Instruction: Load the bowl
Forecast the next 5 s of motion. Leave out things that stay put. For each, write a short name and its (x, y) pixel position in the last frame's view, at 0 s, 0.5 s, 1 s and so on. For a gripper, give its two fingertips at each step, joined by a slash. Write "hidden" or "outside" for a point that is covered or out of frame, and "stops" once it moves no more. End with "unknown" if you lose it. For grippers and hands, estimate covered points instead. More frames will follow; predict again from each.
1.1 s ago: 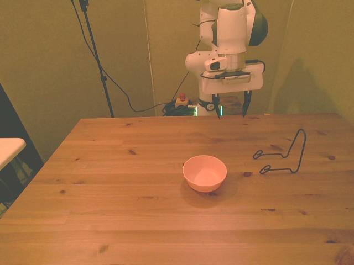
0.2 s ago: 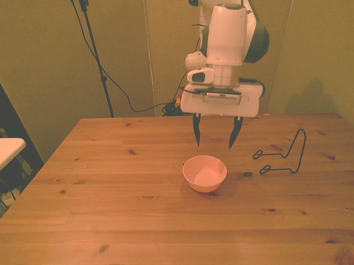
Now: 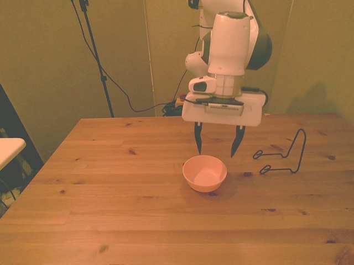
pink plastic bowl: (205, 173) (205, 173) (205, 173) (204, 173) (204, 170) (236, 139) (260, 130) (280, 133) (281, 138) (279, 140) (283, 144)
robot gripper: (200, 155)/(231, 157) (203, 169)/(233, 173) (207, 177)/(233, 181) (212, 178)/(227, 180) (222, 174)/(226, 175) (253, 134)/(257, 135) (275, 120)/(279, 121) (292, 119)/(297, 119) (291, 124)/(296, 123) (287, 127)/(292, 125) (292, 130)/(297, 128)

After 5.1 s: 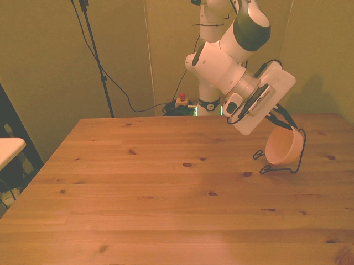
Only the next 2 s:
robot gripper: (293, 131)/(298, 129) (292, 128)/(298, 127) (292, 132)/(297, 130) (289, 135)/(295, 133) (287, 136)/(295, 131)

